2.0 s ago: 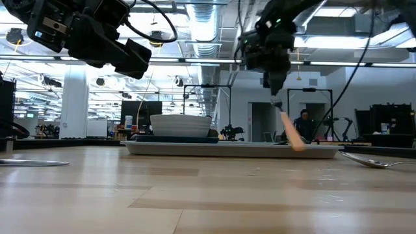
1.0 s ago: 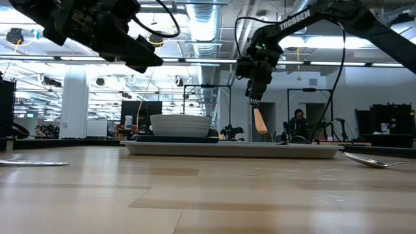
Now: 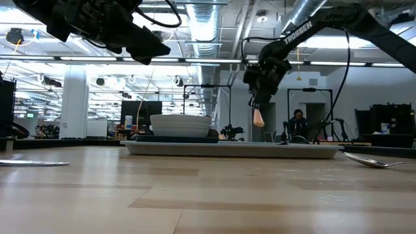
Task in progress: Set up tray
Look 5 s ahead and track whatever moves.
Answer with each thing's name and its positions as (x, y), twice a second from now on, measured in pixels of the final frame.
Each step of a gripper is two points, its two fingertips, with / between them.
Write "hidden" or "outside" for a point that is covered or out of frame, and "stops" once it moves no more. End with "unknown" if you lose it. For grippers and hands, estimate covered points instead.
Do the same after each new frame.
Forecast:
orange-handled fork: (257, 114) (254, 128) (251, 134) (251, 137) (252, 140) (253, 144) (253, 144) hidden hidden hidden hidden
robot's left gripper: (169, 50)/(159, 43) (172, 43)/(162, 36) (171, 43)/(162, 36) (170, 47)/(161, 39) (170, 46)/(161, 39) (170, 46)/(161, 39) (158, 77)/(151, 72) (135, 86)/(125, 80) (124, 63)/(112, 54) (130, 42)/(118, 34) (131, 36)/(117, 29)
robot's right gripper: (255, 101)/(255, 101) (252, 110)/(252, 110) (253, 126)/(253, 126) (250, 126)/(250, 128) (249, 129)/(248, 131) (249, 131)/(249, 133) (254, 109)/(254, 112) (274, 75)/(273, 78) (333, 81)/(333, 83) (352, 105)/(354, 110) (404, 140)/(405, 142)

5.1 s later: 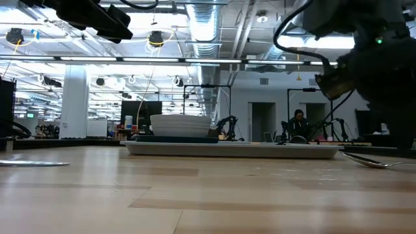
teal-handled spoon: (400, 162) (395, 161) (391, 159) (374, 152) (330, 128) (257, 92) (246, 116) (236, 130) (233, 134) (237, 139) (237, 143)
robot's left gripper: (131, 36)/(117, 29) (130, 36)/(117, 29) (130, 36)/(117, 29) (130, 36)/(117, 30) (130, 36)/(117, 30) (130, 36)/(117, 30) (130, 37)/(118, 29) (129, 39)/(116, 31) (126, 44)/(113, 36) stops
robot's right gripper: (405, 147)/(406, 148) (406, 174)/(407, 175) (395, 166)/(395, 166) (352, 157)/(353, 158) (295, 127)/(296, 128) (238, 85)/(238, 85) (239, 108)/(240, 108) (234, 127)/(234, 127) (234, 127)/(234, 127) (234, 131)/(235, 131) (235, 143)/(236, 144)

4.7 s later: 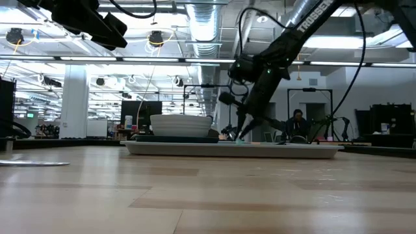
robot's left gripper: (125, 44)/(112, 37) (124, 47)/(111, 39) (123, 48)/(110, 41) (124, 48)/(111, 41) (100, 57)/(78, 43) (87, 95)/(75, 81) outside outside outside outside outside
robot's right gripper: (235, 140)/(236, 140) (234, 143)/(236, 144) (233, 142)/(237, 144) (242, 123)/(246, 125) (284, 63)/(287, 61) (301, 71)/(305, 71) (284, 63)/(288, 63) stops

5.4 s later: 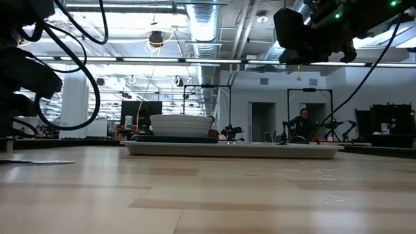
yellow-handled knife: (21, 162) (20, 162) (20, 162) (20, 162) (20, 162) (20, 162) (19, 162) (19, 161) (30, 152) (85, 109) (141, 65)
robot's left gripper: outside outside outside outside outside outside outside outside outside (38, 127)/(34, 127) (131, 74)/(129, 73)
robot's right gripper: (280, 62)/(285, 63) (280, 62)/(285, 64) (280, 63)/(285, 64) (280, 63)/(285, 64) (279, 66)/(284, 67) (279, 66)/(284, 67) (279, 66)/(284, 67) (279, 66)/(284, 67) (278, 65)/(283, 66) (275, 63)/(280, 64) (269, 63)/(273, 64)

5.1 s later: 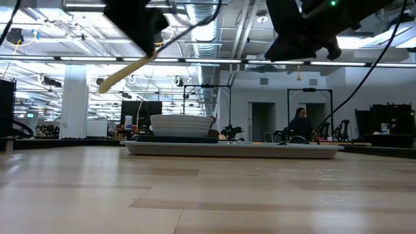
yellow-handled knife: (152, 57) hidden hidden hidden hidden hidden hidden hidden (233, 24) (237, 20) (241, 22)
robot's left gripper: (151, 60)/(149, 60) outside outside outside outside outside (185, 20)/(182, 18) (231, 26)/(230, 26) (242, 11)/(242, 11) (241, 11)/(241, 11) (248, 4)/(248, 4)
robot's right gripper: (266, 60)/(270, 61) (247, 38)/(251, 41) outside outside outside outside outside outside outside outside (279, 2)/(281, 5)

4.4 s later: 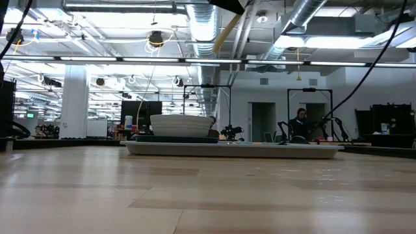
yellow-handled knife: (236, 20) (240, 22) (244, 23) (245, 23) (246, 23) (247, 22) (249, 21) (256, 21) (263, 20) (266, 33) (264, 66)
robot's left gripper: (241, 11)/(242, 11) (245, 6)/(246, 6) (251, 11)/(252, 11) (250, 13)/(251, 13) (251, 13)/(251, 14) (249, 15)/(250, 15) (252, 13)/(253, 13) (231, 14)/(232, 12) outside (131, 15)/(127, 6) (116, 1)/outside
robot's right gripper: outside outside (262, 1)/(264, 3) (252, 10)/(256, 10) outside/(259, 0) outside outside outside outside (251, 4)/(251, 4) (265, 50)/(265, 50)

